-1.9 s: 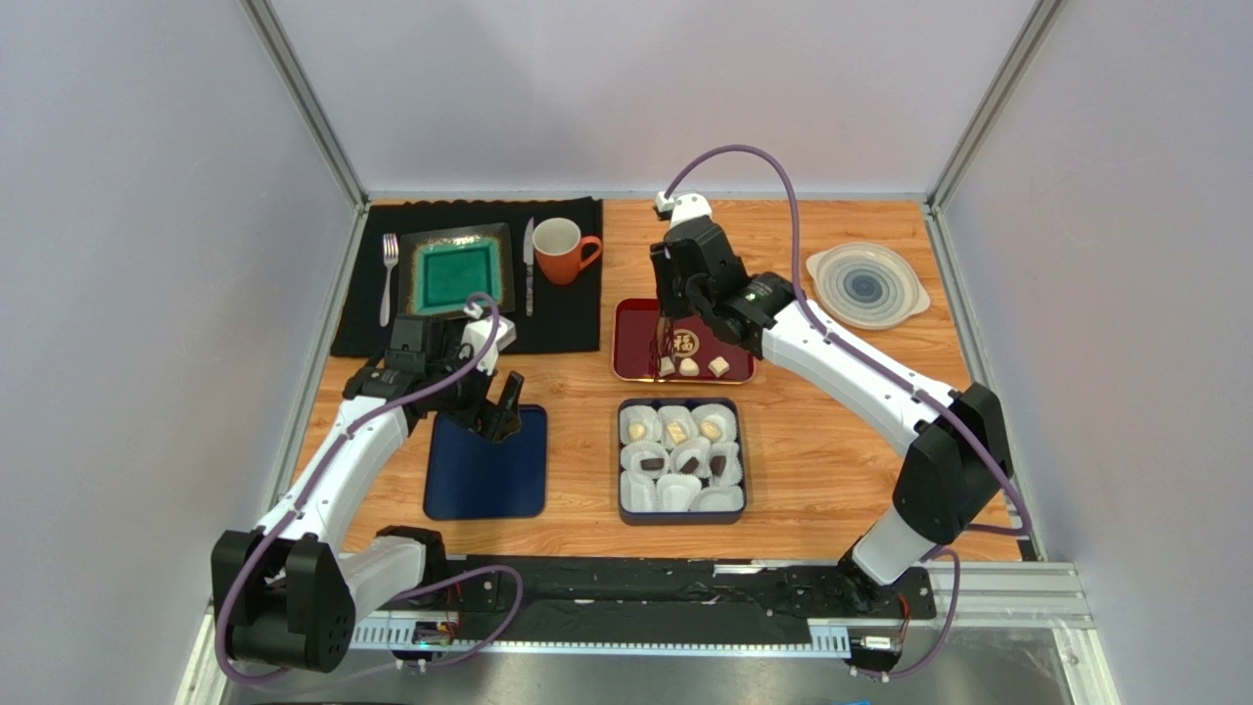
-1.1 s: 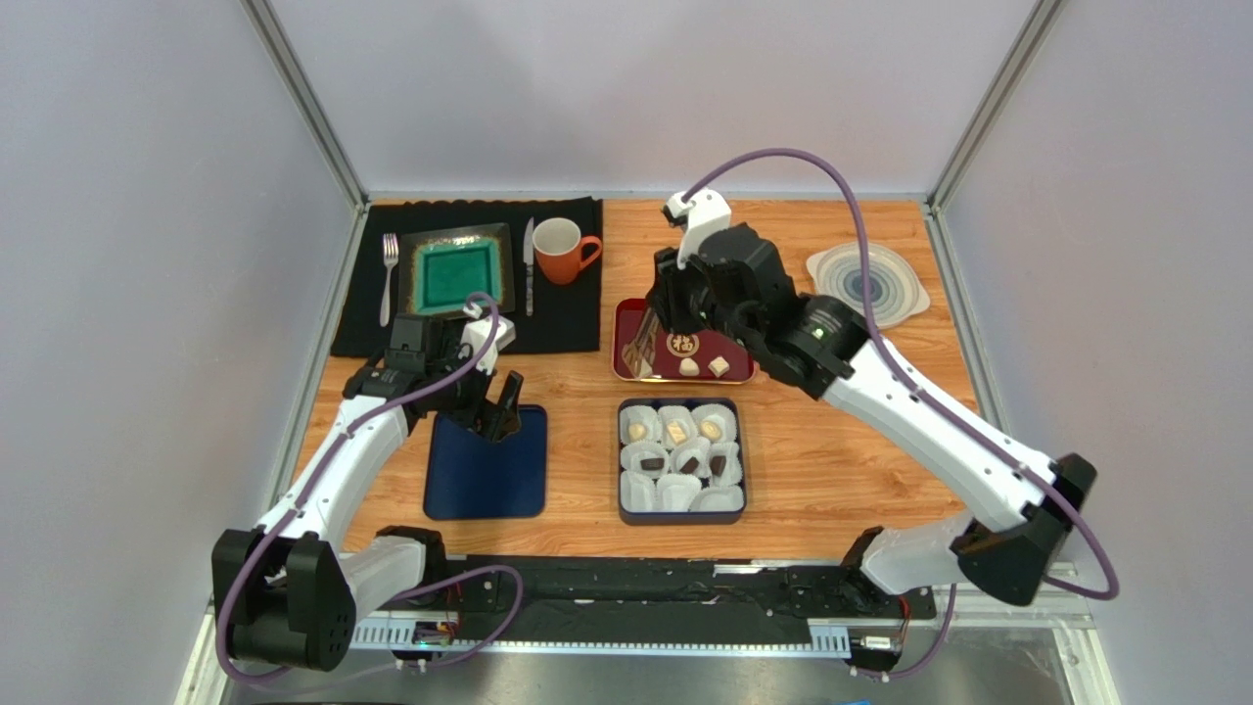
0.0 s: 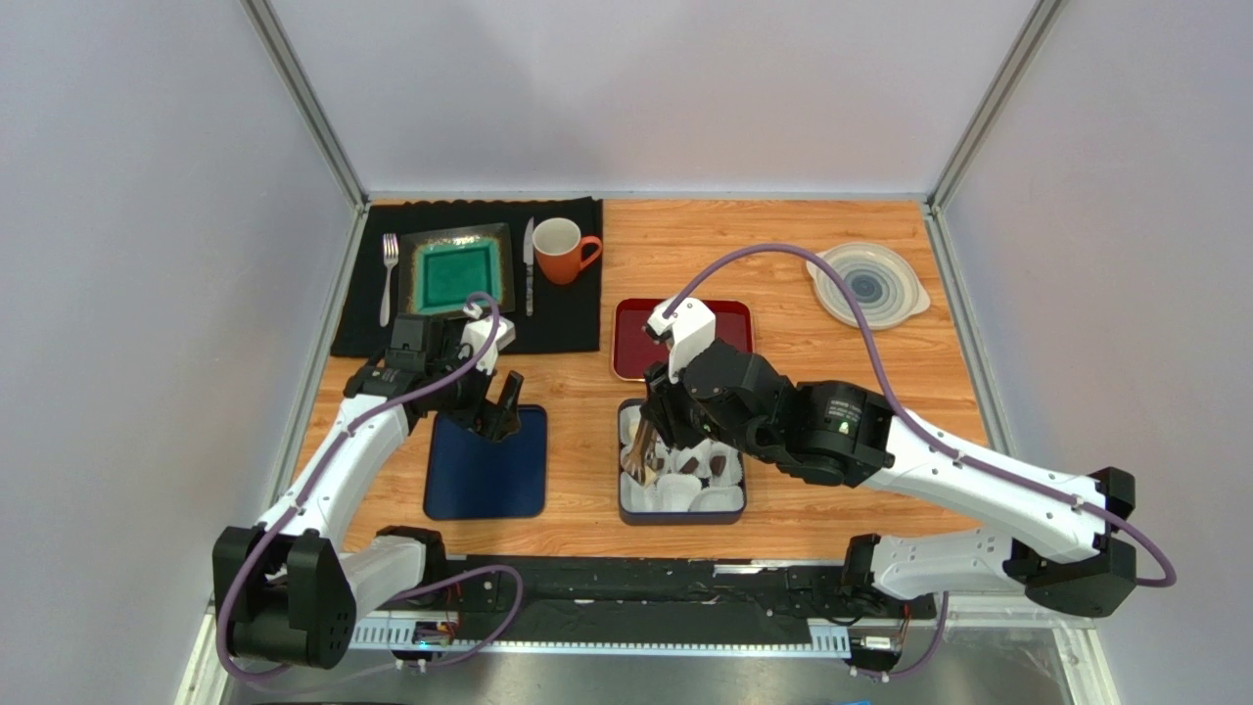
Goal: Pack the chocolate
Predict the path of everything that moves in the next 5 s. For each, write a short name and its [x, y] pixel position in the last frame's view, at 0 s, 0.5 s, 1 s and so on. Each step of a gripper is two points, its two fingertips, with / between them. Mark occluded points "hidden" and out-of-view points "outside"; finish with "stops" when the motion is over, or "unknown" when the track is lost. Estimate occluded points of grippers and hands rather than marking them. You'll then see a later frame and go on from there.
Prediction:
white chocolate piece: [632, 470] [634, 478] [638, 491] stops
metal tongs: [642, 437] [640, 445] [638, 452] [652, 428] [694, 341] [686, 327] [689, 332] [689, 335] [692, 333] [686, 325] [682, 353]
robot's right gripper: [644, 409]/[657, 401] [640, 412]/[652, 403] [637, 415]/[653, 404] [650, 399]/[657, 395] [701, 300]/[710, 298] [685, 280]/[697, 277] [686, 288]/[705, 283] [686, 294]/[707, 289] [690, 293]/[704, 290] [683, 271]/[696, 268] [692, 313]/[706, 306]

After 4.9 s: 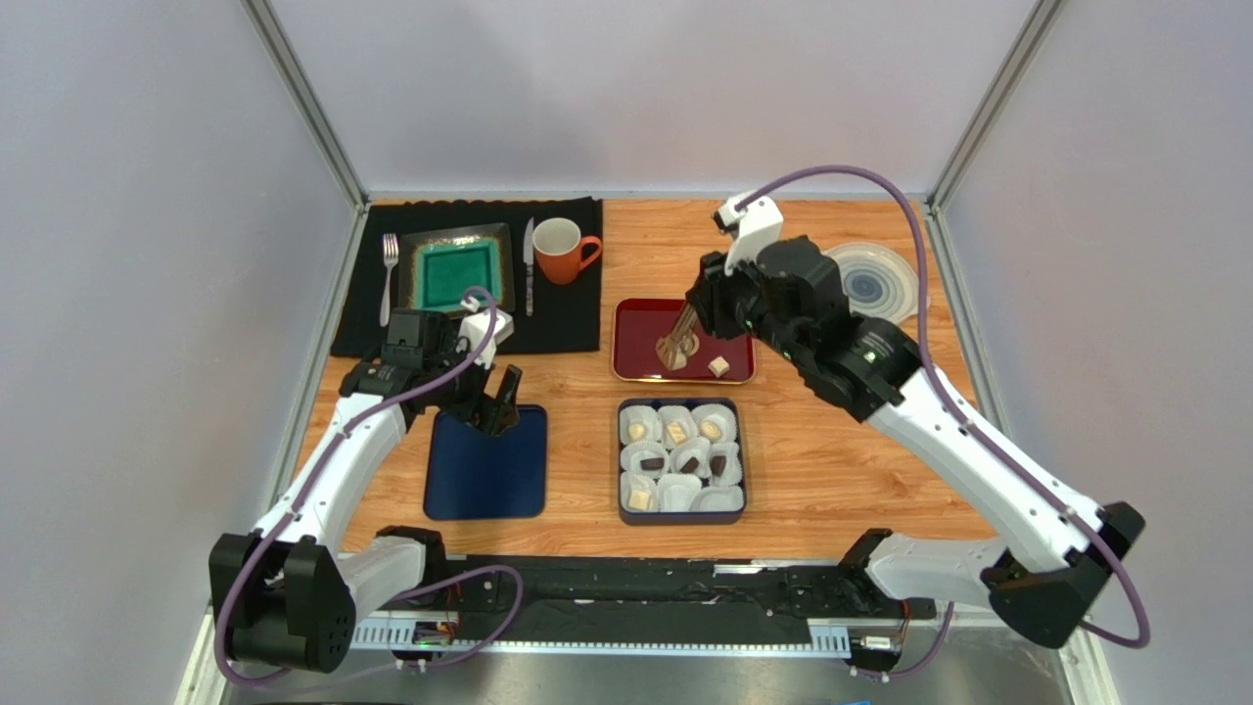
white chocolate piece: [670, 354] [669, 438] [673, 487] stops
metal tongs: [683, 331] [680, 414] [681, 456] [681, 458] [681, 456] [687, 432] [730, 348] [718, 334] [721, 339] stops
robot's right gripper: [692, 294]/[706, 288] [679, 386]/[691, 377] [678, 425]/[690, 416] [680, 423]/[692, 414] [678, 424]/[694, 412] [688, 398]/[696, 393] [731, 305]/[741, 303] [715, 289]/[732, 286] [720, 294]/[741, 290] [722, 298]/[744, 295] [730, 298]/[737, 297]

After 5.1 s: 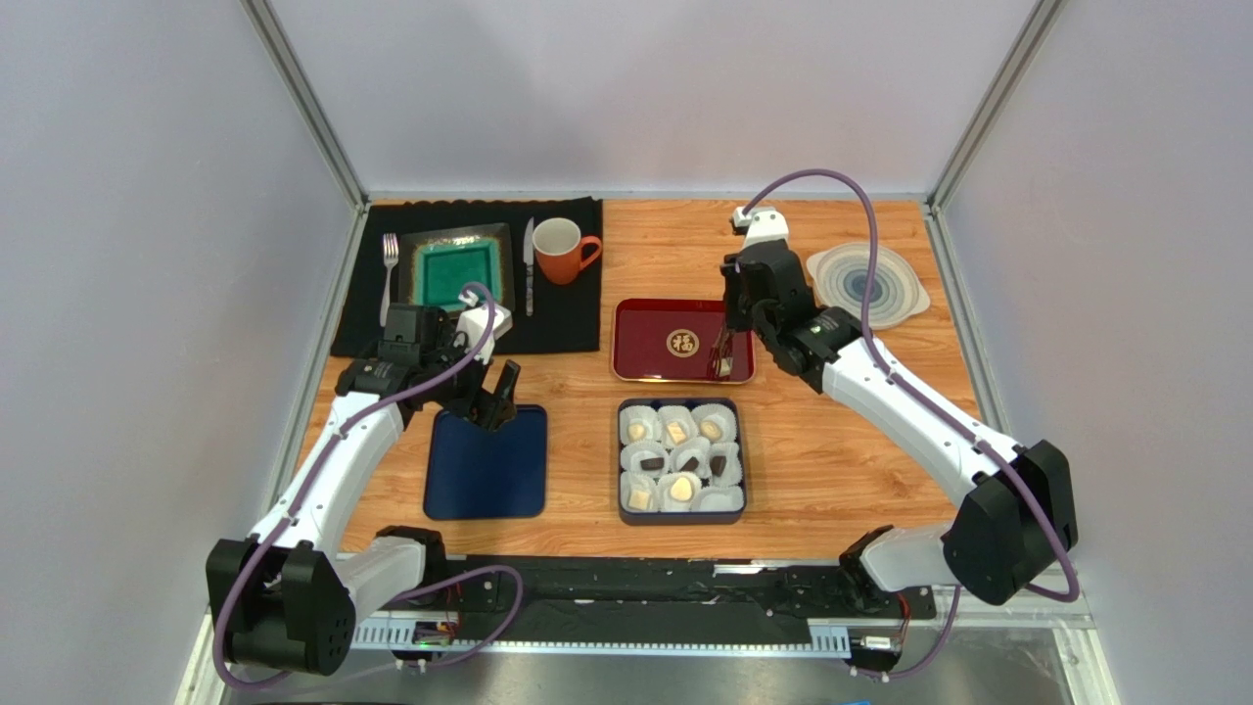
white chocolate piece: [722, 364] [713, 335] [711, 433] [715, 484] [715, 499] stops
metal tongs: [726, 339] [728, 308] [734, 400] [734, 446] [730, 460] [732, 456] [734, 458] [734, 454] [757, 419] [811, 391] [831, 391]
robot's right gripper: [729, 298]/[737, 296] [740, 273]/[749, 271] [747, 370]/[756, 366] [746, 417]/[754, 412] [738, 424]/[746, 419] [743, 415]/[752, 411] [742, 419]/[753, 414] [740, 420]/[755, 413] [760, 393]/[770, 389] [820, 364]/[831, 363] [836, 340]/[845, 342]

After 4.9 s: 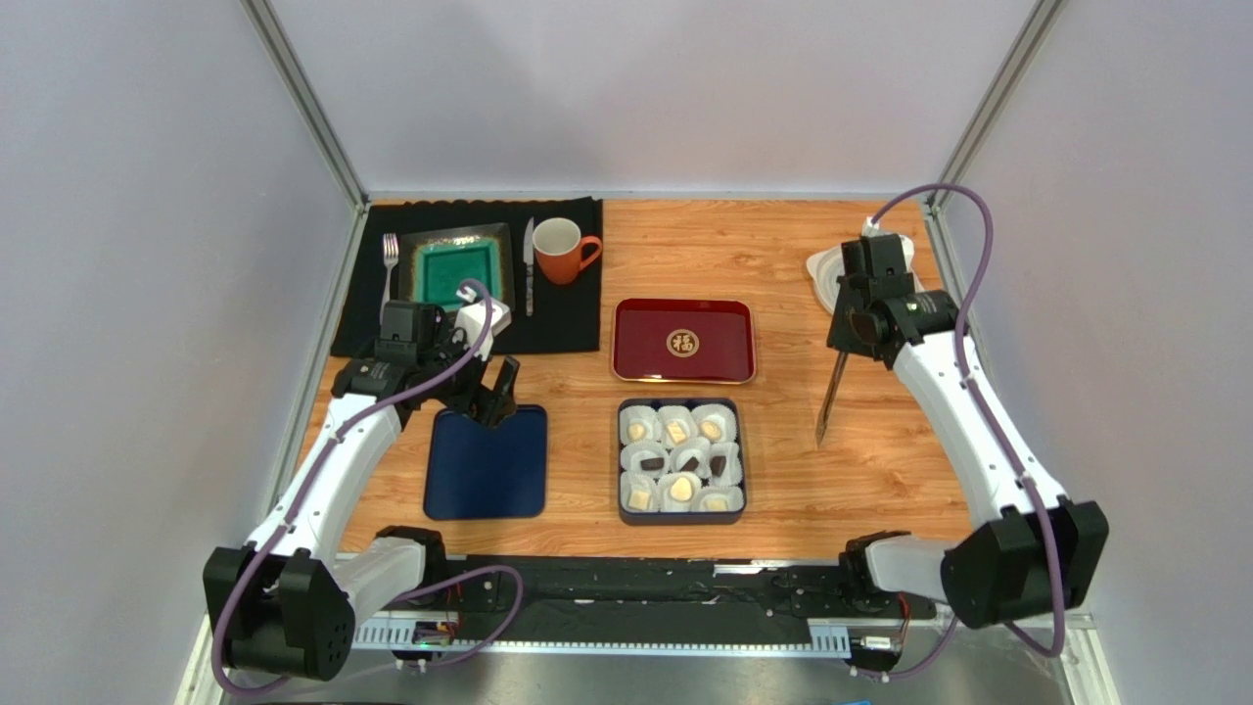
metal tongs: [834, 386] [807, 434] [802, 430] stops
dark blue square lid: [486, 462] [486, 462] [486, 462] [486, 462] [486, 462] [486, 462] [486, 462] [485, 465] [483, 472] [483, 420] [472, 326]
robot's left gripper: [473, 380]/[514, 406] [472, 380]/[514, 407] [468, 380]/[509, 407] [441, 389]/[486, 408] [409, 409]/[453, 420] [421, 433]/[452, 441] [423, 436]/[451, 443] [428, 428]/[441, 431] [443, 427]/[443, 427] [440, 372]/[440, 372] [410, 265]/[410, 265]
robot's right gripper: [839, 341]/[849, 343] [807, 380]/[815, 381] [798, 377]/[816, 378] [786, 373]/[829, 377] [795, 317]/[821, 321] [795, 301]/[813, 303] [784, 306]/[800, 308] [779, 310]/[791, 311] [773, 314]/[784, 315] [745, 321]/[754, 322] [686, 318]/[703, 321]

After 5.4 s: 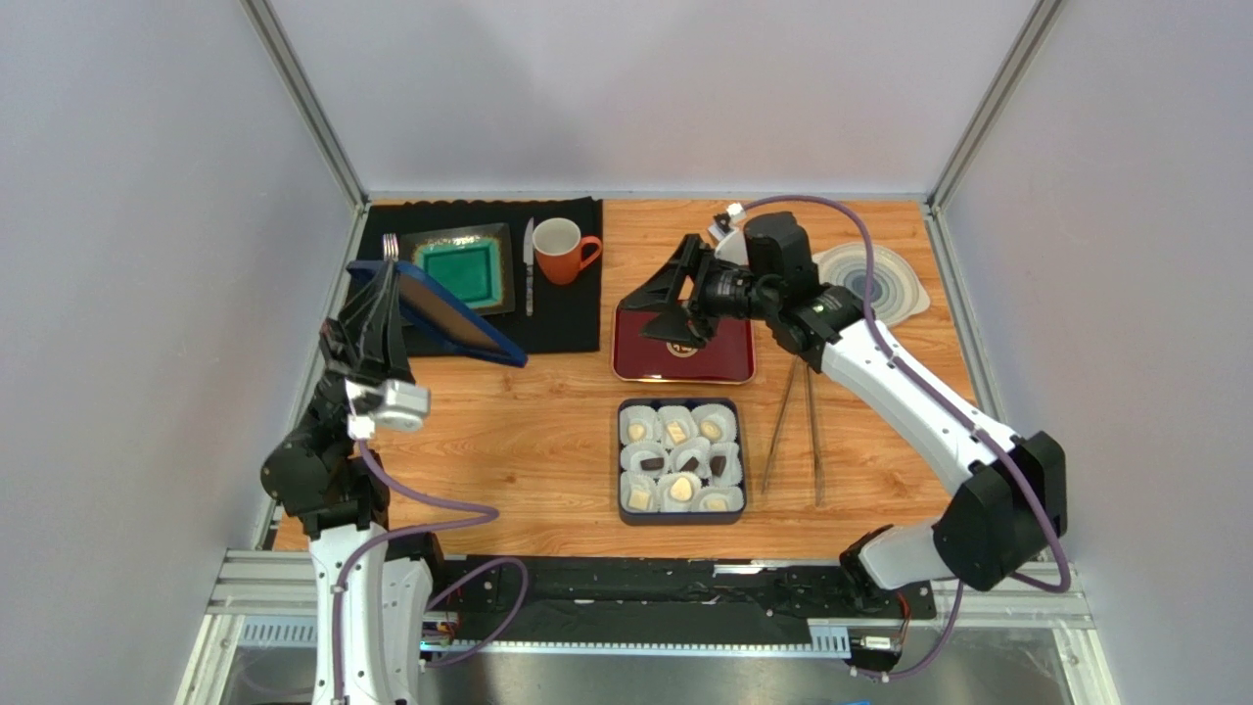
dark blue square lid: [437, 313] [417, 298] [410, 294] [405, 291] [403, 284] [420, 280] [457, 259] [585, 232] [679, 349] [683, 419] [680, 435]
robot's left gripper: [393, 259]/[393, 259] [408, 290]/[408, 290] [431, 300]/[431, 300] [439, 298]/[439, 298] [434, 304]/[434, 304] [453, 333]/[453, 333] [472, 345]/[473, 344] [415, 275]/[444, 311] [482, 398]/[517, 429] [528, 413]/[559, 442] [521, 405]/[555, 434]
robot's right gripper: [620, 304]/[638, 329] [524, 304]/[536, 345] [487, 294]/[492, 343] [494, 318]/[503, 375] [449, 257]/[450, 318] [477, 256]/[475, 276] [496, 222]/[495, 228] [651, 171]/[651, 176] [702, 321]/[705, 323] [695, 390]/[698, 393] [694, 403]/[696, 406]

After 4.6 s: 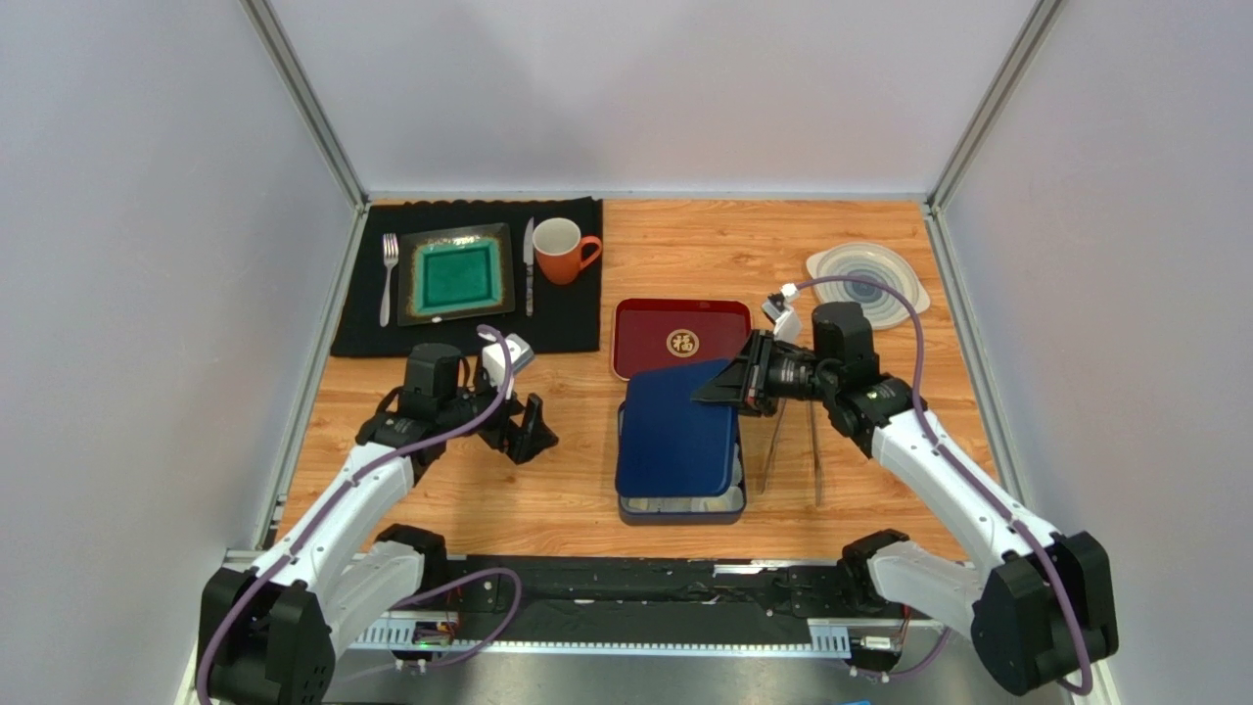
dark blue square lid: [679, 429] [681, 438] [681, 448] [683, 461] [687, 467] [701, 482] stops
robot's right gripper: [692, 395]/[694, 397] [695, 404]/[698, 406] [701, 418]/[705, 422] [709, 437]/[726, 450] [743, 445]/[769, 456] [753, 434]/[781, 445] [764, 445]/[783, 454] [802, 473]/[812, 479] [789, 502]/[794, 505] [781, 515]/[787, 518] [773, 529]/[782, 533]

